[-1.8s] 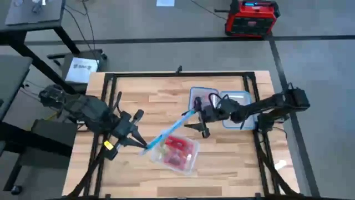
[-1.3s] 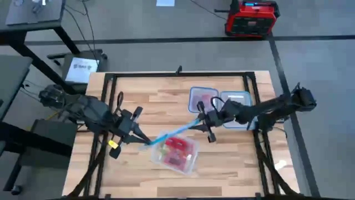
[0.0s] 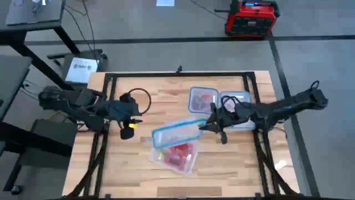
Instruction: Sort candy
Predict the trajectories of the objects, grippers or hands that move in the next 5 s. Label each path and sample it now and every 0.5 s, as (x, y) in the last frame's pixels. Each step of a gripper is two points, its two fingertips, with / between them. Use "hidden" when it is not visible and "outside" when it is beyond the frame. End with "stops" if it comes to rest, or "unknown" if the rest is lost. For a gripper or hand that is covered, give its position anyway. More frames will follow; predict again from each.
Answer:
clear lid with blue rim: (179, 132) (179, 128) (179, 128) (179, 129) (180, 133) (180, 137) (179, 138) (178, 138) (177, 143) (176, 153) (175, 154)
robot's left gripper: (142, 115)/(143, 120) (145, 128)/(145, 133) (155, 131)/(155, 135) (155, 134)/(155, 134) (155, 134)/(155, 134) (155, 134)/(155, 134) (154, 135)/(154, 135) (153, 134)/(153, 134) (150, 137)/(150, 137) (147, 145)/(147, 145) (149, 149)/(149, 149)
robot's right gripper: (199, 127)/(198, 126) (199, 123)/(198, 123) (198, 123)/(198, 122) (200, 127)/(199, 124) (209, 124)/(208, 115) (206, 141)/(205, 134) (209, 149)/(208, 142) (201, 144)/(201, 143) (200, 152)/(200, 152) (196, 166)/(196, 166) (195, 167)/(196, 167)

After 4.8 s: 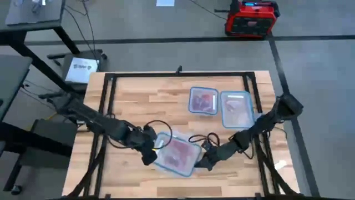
clear lid with blue rim: (175, 154) (175, 154) (174, 151) (178, 147) (179, 134) (174, 137) (174, 135) (171, 131) stops
clear container of red candy: (175, 153) (175, 151) (174, 145) (173, 140) (173, 140) (173, 140) (173, 138) (171, 134) (169, 132) stops
robot's left gripper: (148, 148)/(148, 148) (148, 148)/(148, 148) (146, 146)/(146, 146) (154, 145)/(154, 145) (159, 139)/(159, 139) (154, 143)/(154, 143) (154, 141)/(154, 141) (151, 140)/(151, 140) (150, 137)/(150, 137) (143, 144)/(145, 146) (139, 151)/(140, 153)
robot's right gripper: (195, 167)/(195, 167) (196, 165)/(196, 165) (197, 163)/(199, 162) (205, 153)/(204, 151) (212, 142)/(209, 137) (204, 144)/(202, 139) (198, 143)/(197, 139) (198, 143)/(197, 139) (198, 143)/(197, 139) (198, 143)/(197, 139) (199, 151)/(199, 146)

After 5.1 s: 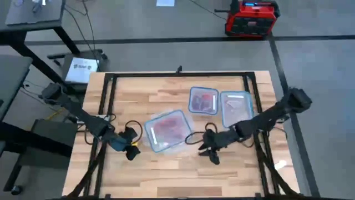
clear lid with blue rim: (169, 131) (167, 130) (165, 128) (165, 127) (165, 127) (165, 131) (164, 138) (163, 138) (166, 140) (171, 142) (172, 143)
clear container of red candy: (169, 132) (167, 131) (165, 129) (165, 128) (165, 128) (165, 132) (164, 139) (163, 139) (166, 141) (171, 143) (172, 144)
robot's left gripper: (139, 151)/(140, 153) (139, 151)/(140, 153) (139, 151)/(140, 153) (149, 143)/(149, 146) (156, 130)/(158, 133) (155, 135)/(157, 138) (157, 136)/(158, 140) (135, 132)/(137, 135) (139, 133)/(140, 137) (140, 135)/(142, 138) (137, 136)/(139, 139)
robot's right gripper: (199, 154)/(198, 149) (189, 145)/(191, 141) (187, 138)/(188, 134) (188, 132)/(189, 127) (172, 125)/(173, 120) (174, 134)/(175, 129) (171, 140)/(171, 135) (156, 138)/(156, 133) (160, 141)/(160, 136) (165, 143)/(164, 137) (159, 144)/(159, 139)

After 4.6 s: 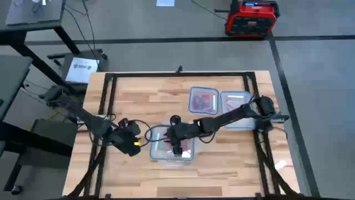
clear lid with blue rim: (172, 143) (172, 143) (171, 143) (172, 141) (174, 138) (175, 136) (180, 139) (183, 139) (178, 141) (176, 141) (173, 141)
clear container of red candy: (172, 144) (172, 144) (171, 144) (172, 142) (174, 139) (175, 137) (180, 140) (183, 141) (178, 142) (176, 142) (173, 142)
robot's left gripper: (140, 135)/(141, 138) (137, 138)/(139, 141) (141, 138)/(142, 142) (148, 140)/(149, 144) (157, 141)/(157, 145) (160, 137)/(161, 140) (154, 138)/(154, 142) (172, 133)/(173, 138) (176, 139)/(177, 143) (181, 139)/(182, 144) (192, 142)/(192, 146)
robot's right gripper: (164, 142)/(164, 137) (158, 145)/(158, 140) (158, 144)/(158, 139) (158, 144)/(158, 139) (158, 144)/(158, 139) (159, 147)/(158, 143) (162, 145)/(162, 140) (192, 133)/(192, 128) (204, 139)/(205, 135) (196, 143)/(196, 139) (196, 143)/(197, 139)

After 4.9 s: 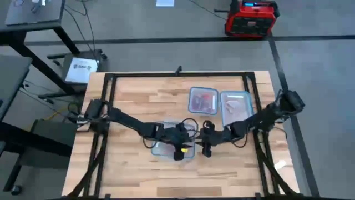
clear lid with blue rim: (174, 140) (169, 144) (164, 149) (159, 153) (158, 153) (157, 153) (178, 150) (194, 148) (192, 148) (189, 149) (188, 149)
clear container of red candy: (174, 141) (169, 145) (164, 149) (159, 153) (158, 153) (157, 153) (178, 150) (194, 149) (192, 149) (189, 150) (188, 151)
robot's left gripper: (193, 141)/(193, 145) (192, 142)/(191, 146) (193, 145)/(193, 149) (194, 146)/(193, 150) (170, 131)/(170, 136) (142, 129)/(144, 132) (157, 147)/(158, 150) (167, 149)/(167, 152) (173, 152)/(173, 156) (168, 154)/(169, 157) (169, 155)/(170, 159)
robot's right gripper: (195, 142)/(196, 138) (193, 142)/(194, 138) (192, 142)/(193, 138) (192, 143)/(192, 139) (184, 147)/(184, 142) (170, 156)/(170, 152) (180, 136)/(181, 132) (183, 154)/(182, 149) (183, 154)/(182, 150) (178, 157)/(177, 153) (179, 157)/(177, 153)

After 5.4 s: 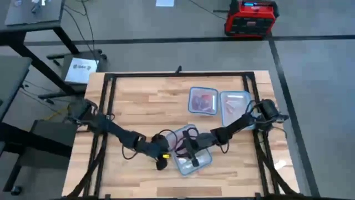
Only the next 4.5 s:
clear lid with blue rim: (188, 149) (191, 150) (194, 151) (194, 151) (187, 149) (181, 148) (180, 149) (181, 151) (182, 152) (183, 153)
clear container of red candy: (188, 151) (191, 151) (194, 152) (194, 152) (187, 151) (181, 149) (180, 150) (181, 152) (182, 153) (183, 154)
robot's left gripper: (173, 150)/(174, 153) (176, 144)/(178, 147) (167, 145)/(168, 149) (189, 148)/(189, 152) (185, 148)/(186, 152) (191, 148)/(192, 152) (192, 149)/(192, 153) stops
robot's right gripper: (178, 157)/(177, 152) (178, 156)/(176, 152) (186, 150)/(185, 146) (216, 148)/(216, 144) (203, 152)/(203, 148) (196, 152)/(196, 148) (193, 150)/(193, 147) (194, 149)/(193, 145) (196, 150)/(196, 147) (201, 150)/(201, 146)

